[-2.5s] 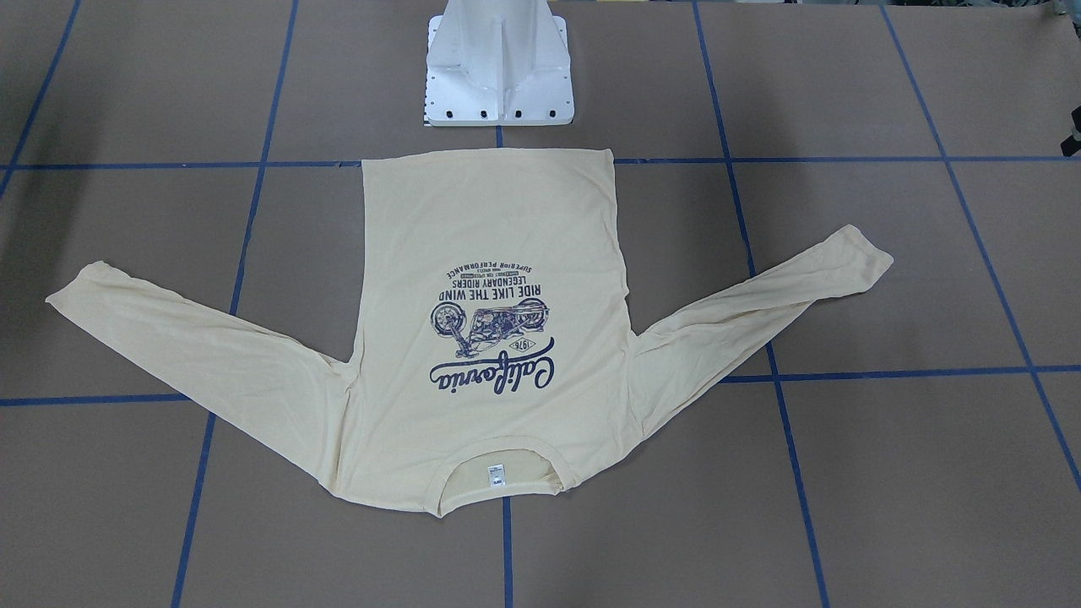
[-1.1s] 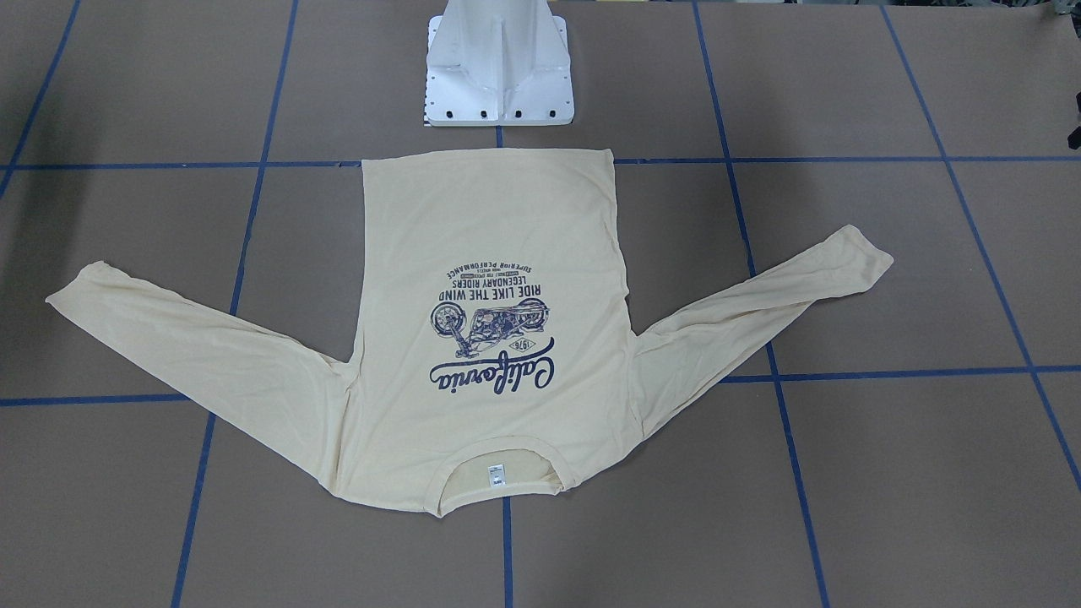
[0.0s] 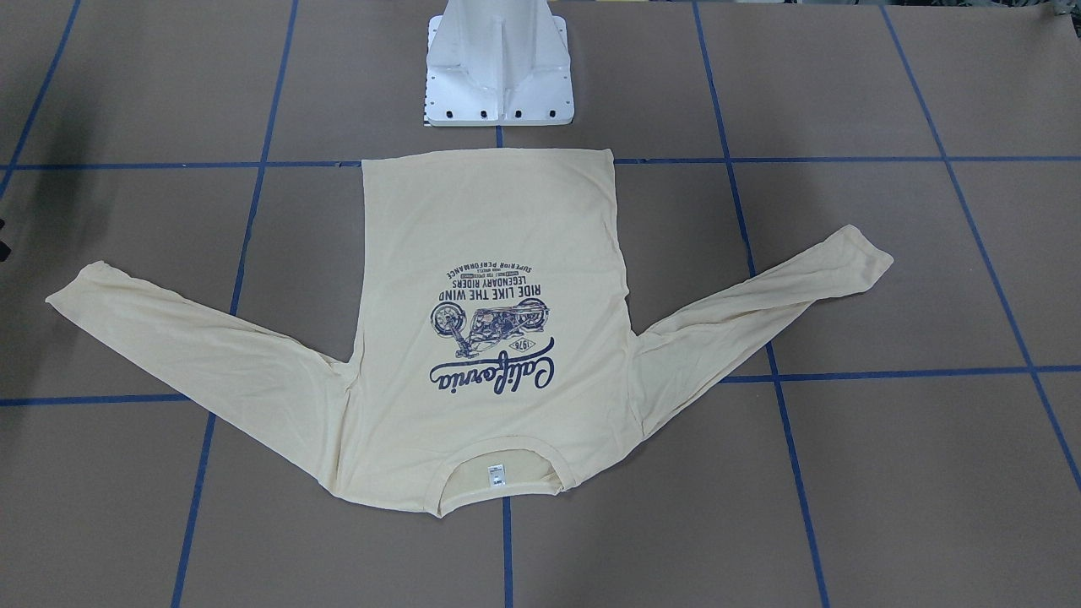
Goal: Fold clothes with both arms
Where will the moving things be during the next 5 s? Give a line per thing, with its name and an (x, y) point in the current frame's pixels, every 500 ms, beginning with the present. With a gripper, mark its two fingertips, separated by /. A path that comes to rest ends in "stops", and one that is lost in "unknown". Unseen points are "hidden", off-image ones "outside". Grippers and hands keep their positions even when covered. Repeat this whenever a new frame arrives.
cream long-sleeve printed shirt: (480, 336) (480, 336) (480, 336) (480, 336) (480, 336) (480, 336) (486, 337) (493, 337) (502, 337) (510, 337) (517, 335)
robot's right gripper: (6, 258)/outside (71, 291)/(24, 292) (75, 295)/(45, 296) (74, 301)/(51, 301) (71, 302)/(55, 303) (74, 300)/(73, 300) (104, 304)/(104, 304) (190, 355)/(189, 355) (341, 357)/(341, 357) (466, 339)/(465, 339) (598, 340)/(597, 340)

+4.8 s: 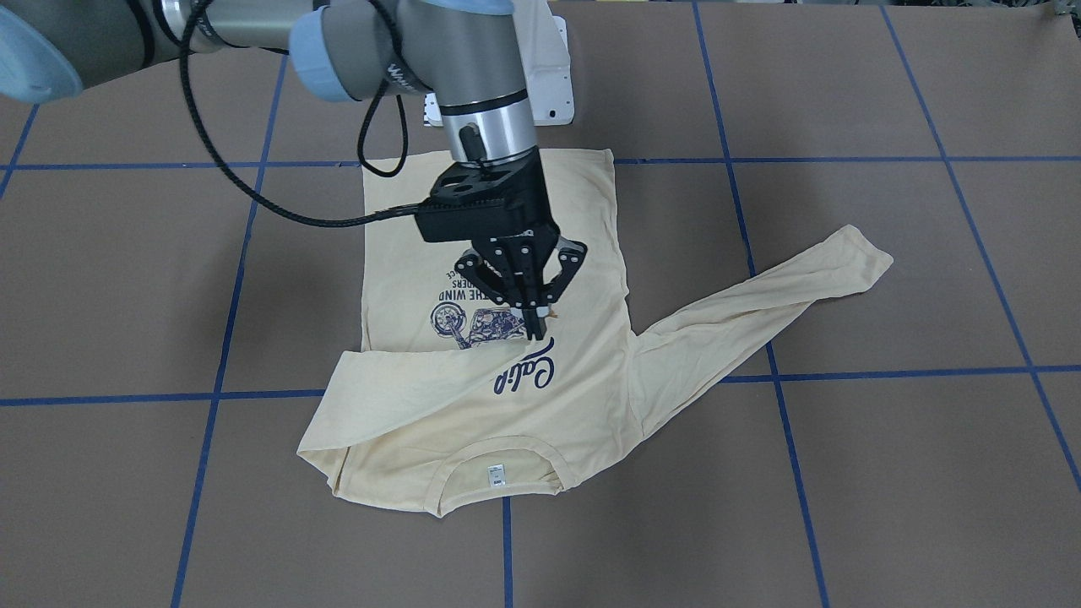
robot's left gripper: outside outside outside outside/(1069, 183) (1028, 230)/(962, 190) (951, 224)/(892, 191) (907, 217)/(853, 189) (882, 223)/(829, 200) (885, 231)/(834, 212) (883, 241)/(834, 223) (874, 241)/(834, 226)
robot's right gripper: (536, 338)/(535, 338) (640, 342)/(639, 341) (714, 334)/(657, 331) (683, 354)/(600, 340) (440, 364)/(362, 355) (190, 328)/(109, 335) (29, 285)/outside (12, 278)/outside stops

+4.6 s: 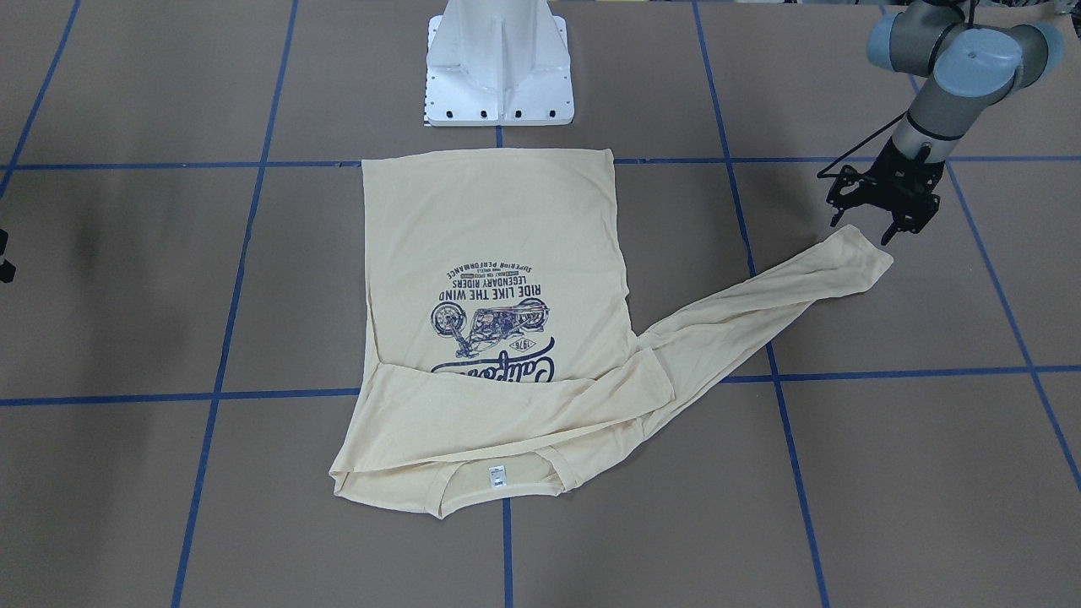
cream long-sleeve printed shirt: (520, 333) (520, 333) (520, 333) (520, 333) (519, 333) (518, 334) (516, 334) (509, 334) (501, 334) stops
robot's left gripper: (881, 242)/(835, 225) (871, 240)/(833, 225) (865, 238)/(831, 225) (862, 238)/(837, 228) (851, 235)/(848, 233) (831, 222)/(830, 221) (780, 223)/(779, 223) (695, 221)/(694, 221) (578, 257)/(577, 256) (443, 290)/(442, 290) (399, 296)/(350, 296)

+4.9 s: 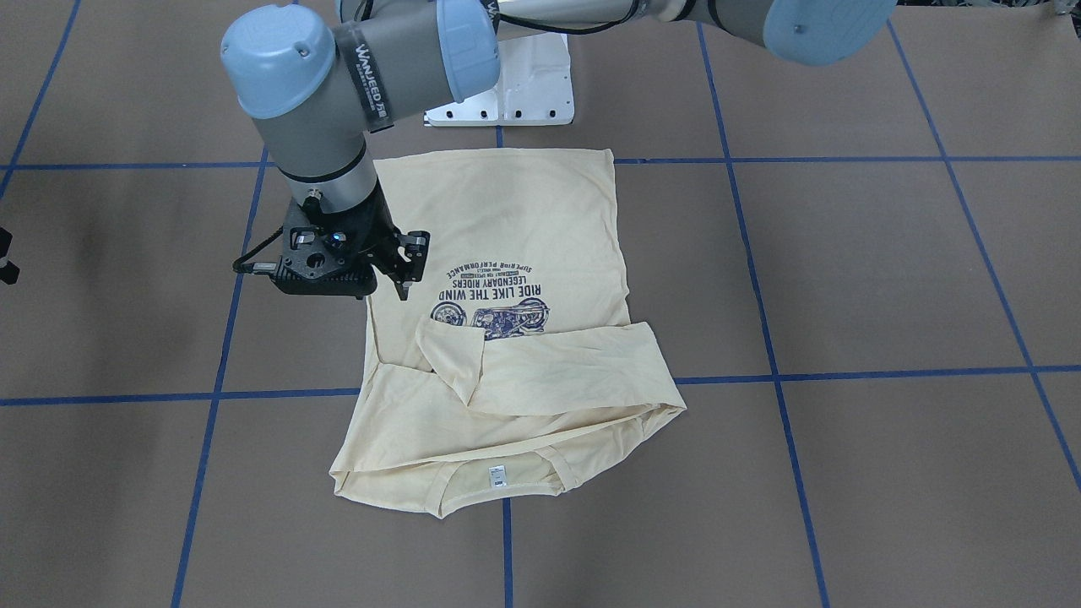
robot's left gripper: (404, 296)/(370, 296) (406, 293)/(333, 290) (525, 279)/(460, 264) (640, 229)/(581, 209) (662, 195)/(611, 181) (642, 170)/(596, 161) (619, 161)/(595, 156) (618, 157)/(594, 152) (608, 155)/(598, 153) (603, 152)/(602, 152) (598, 150)/(597, 150)
robot's right gripper: (14, 279)/outside (18, 279)/outside (103, 261)/(34, 269) (246, 214)/(185, 218) (330, 180)/(275, 180) (342, 174)/(288, 175) (343, 173)/(289, 174) (343, 173)/(289, 174) (344, 172)/(290, 173) (356, 167)/(304, 167) (383, 165)/(335, 162)

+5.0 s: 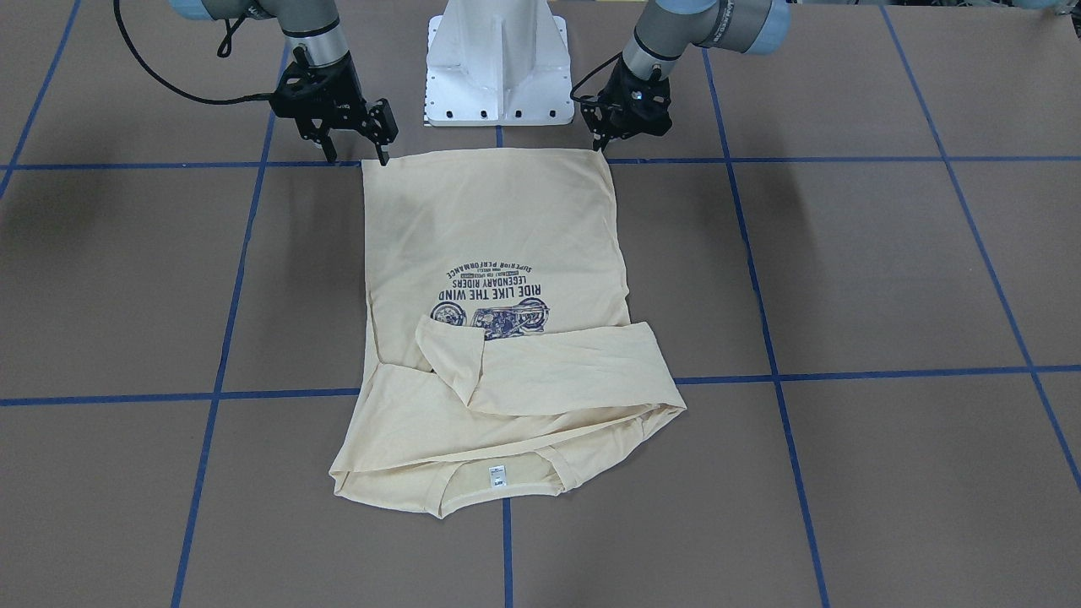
cream long-sleeve printed shirt: (495, 334) (495, 334) (495, 334) (495, 334) (495, 309) (495, 275) (495, 241) (499, 253) (504, 284) stops
robot's left gripper: (597, 150)/(597, 150) (596, 149)/(595, 148) (595, 148)/(595, 148) (595, 148)/(595, 147) (590, 137)/(589, 136) (579, 26)/(578, 26) (584, 35)/(583, 34) (612, 152)/(611, 151) (632, 234)/(631, 234) (645, 309)/(644, 309) (656, 317)/(639, 316)
robot's right gripper: (384, 165)/(336, 163) (381, 168)/(352, 166) (378, 169)/(354, 168) (371, 170)/(365, 169) (375, 159)/(373, 159) (362, 58)/(361, 58) (361, 66)/(360, 66) (357, 175)/(355, 175) (364, 281)/(362, 281) (357, 345)/(356, 345) (354, 367)/(339, 363)

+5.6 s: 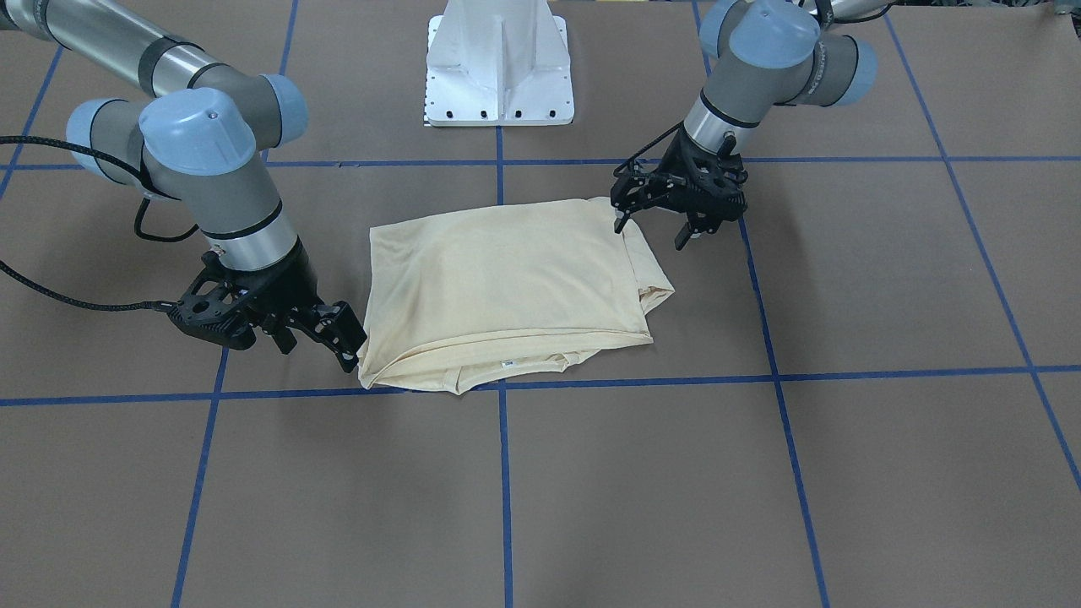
cream long-sleeve printed shirt: (507, 291) (507, 291) (507, 291) (519, 301) (535, 313) (552, 330) (584, 394) (591, 401) stops
robot's left gripper: (674, 248)/(619, 232) (641, 215)/(591, 204) (618, 214)/(592, 208) (604, 209)/(604, 209) (630, 233)/(630, 233) (689, 355)/(688, 355) (712, 472)/(711, 472) (734, 477)/(693, 460) (749, 422)/(684, 391) (738, 405)/(677, 371) (744, 405)/(682, 372)
robot's right gripper: (351, 367)/(294, 350) (348, 368)/(291, 351) (349, 368)/(292, 351) (350, 367)/(294, 351) (352, 367)/(295, 350) (358, 365)/(301, 349) (364, 361)/(308, 346) (390, 365)/(333, 350) (492, 365)/(432, 353) (545, 340)/(483, 339) (536, 336)/(478, 343)

